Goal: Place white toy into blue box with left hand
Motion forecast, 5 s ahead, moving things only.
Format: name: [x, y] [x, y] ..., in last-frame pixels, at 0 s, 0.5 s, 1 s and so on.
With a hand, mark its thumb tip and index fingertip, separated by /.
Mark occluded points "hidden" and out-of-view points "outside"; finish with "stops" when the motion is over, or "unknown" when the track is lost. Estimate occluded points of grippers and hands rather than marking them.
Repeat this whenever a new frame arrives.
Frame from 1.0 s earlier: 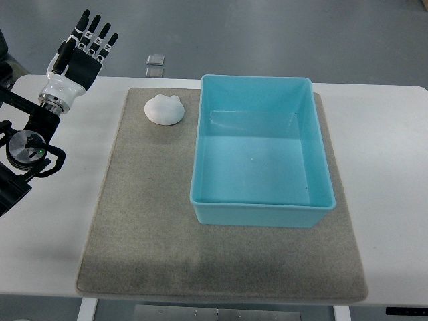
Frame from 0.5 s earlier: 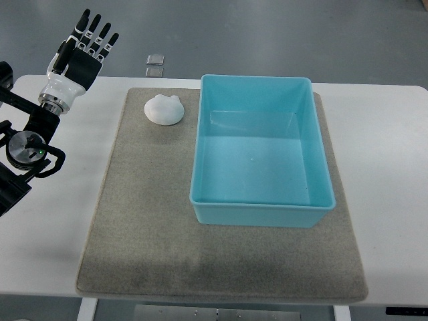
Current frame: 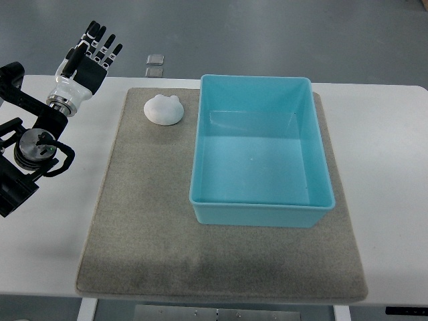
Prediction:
white plush bunny toy: [164, 110] [164, 110] [164, 110] [164, 110] [164, 110] [164, 110] [164, 110] [164, 110] [164, 110] [162, 106] [160, 88]
black and white robot hand: [98, 25]/[94, 21] [108, 21]/[103, 16] [121, 30]/[115, 16] [136, 48]/[128, 20] [149, 70]/[142, 26] [149, 100]/[158, 48] [151, 119]/[171, 69] [158, 129]/[179, 84] [159, 129]/[179, 92] [159, 121]/[174, 96] [160, 99]/[166, 75]

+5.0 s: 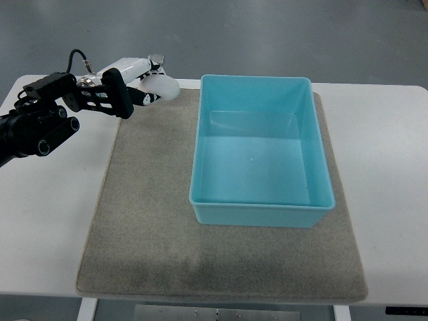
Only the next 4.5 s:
white plush bunny toy: [160, 87] [198, 50] [244, 101] [247, 141] [235, 184] [225, 169] stops
black and white robot hand: [160, 98]/[165, 74] [198, 62]/[203, 33] [240, 113]/[254, 83] [235, 144]/[268, 90] [228, 125]/[253, 69] [213, 46]/[202, 1] outside [71, 1]/[69, 0] [90, 2]/[84, 0] [98, 6]/[88, 9]

